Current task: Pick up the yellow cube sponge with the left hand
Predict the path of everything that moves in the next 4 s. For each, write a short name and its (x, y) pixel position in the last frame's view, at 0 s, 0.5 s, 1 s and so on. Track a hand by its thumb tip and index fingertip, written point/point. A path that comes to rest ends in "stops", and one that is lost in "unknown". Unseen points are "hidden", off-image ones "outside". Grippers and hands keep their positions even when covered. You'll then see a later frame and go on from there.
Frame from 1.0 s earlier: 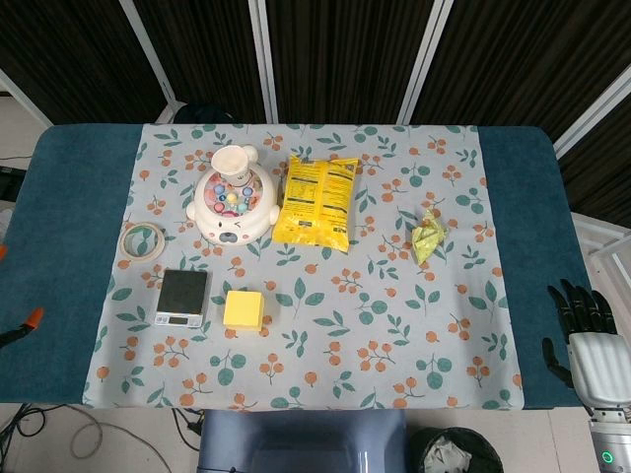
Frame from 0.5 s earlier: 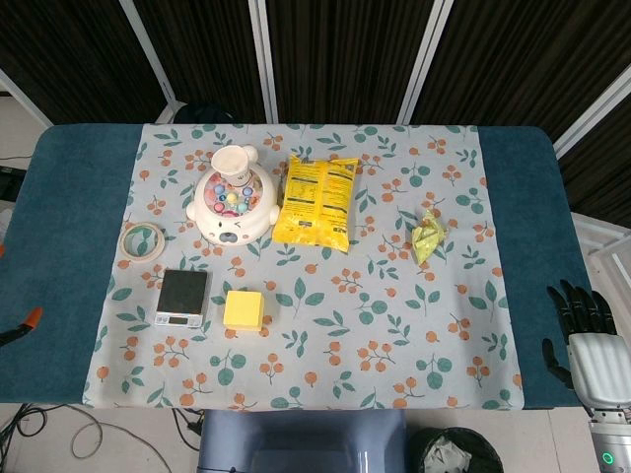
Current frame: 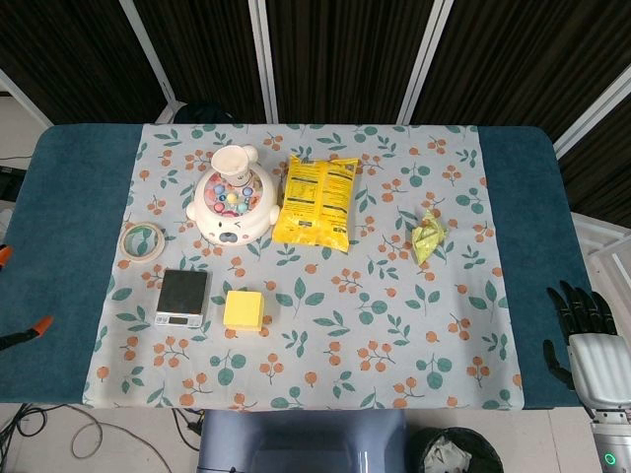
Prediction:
yellow cube sponge: (244, 310) (244, 310) (244, 310) (244, 310) (242, 302) (225, 283) (162, 276) (163, 288) (168, 289)
left robot hand: (50, 318)/(10, 248) (123, 316)/(122, 242) (187, 328)/(213, 262) (224, 333)/(252, 274) (239, 320)/(263, 271) (222, 301)/(242, 255) (159, 295)/(174, 247) (160, 305)/(178, 258) (166, 306)/(184, 259)

